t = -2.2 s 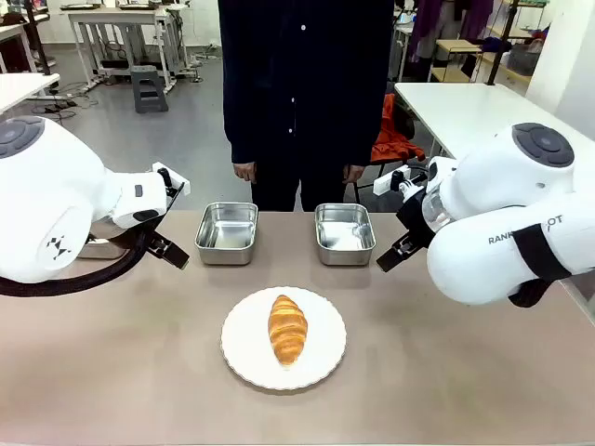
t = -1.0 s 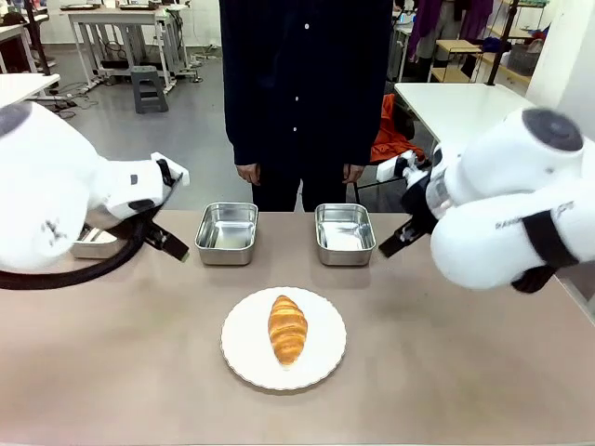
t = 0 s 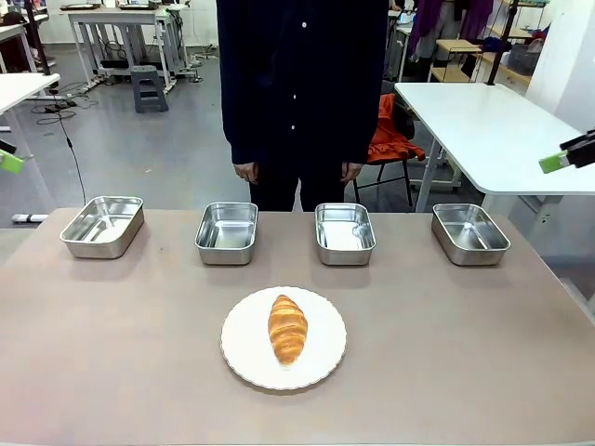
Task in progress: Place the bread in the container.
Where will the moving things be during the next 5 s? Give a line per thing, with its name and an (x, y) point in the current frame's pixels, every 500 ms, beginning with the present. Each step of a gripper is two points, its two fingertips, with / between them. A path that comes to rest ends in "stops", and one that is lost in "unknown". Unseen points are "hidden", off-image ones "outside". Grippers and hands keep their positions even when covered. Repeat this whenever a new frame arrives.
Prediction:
robot's left gripper: (25, 169)/(19, 154) (29, 171)/(22, 155) outside outside outside outside stops
robot's right gripper: (560, 153)/(541, 167) (560, 153)/(540, 166) (589, 143)/(567, 154) outside/(591, 128) outside/(593, 124) stops

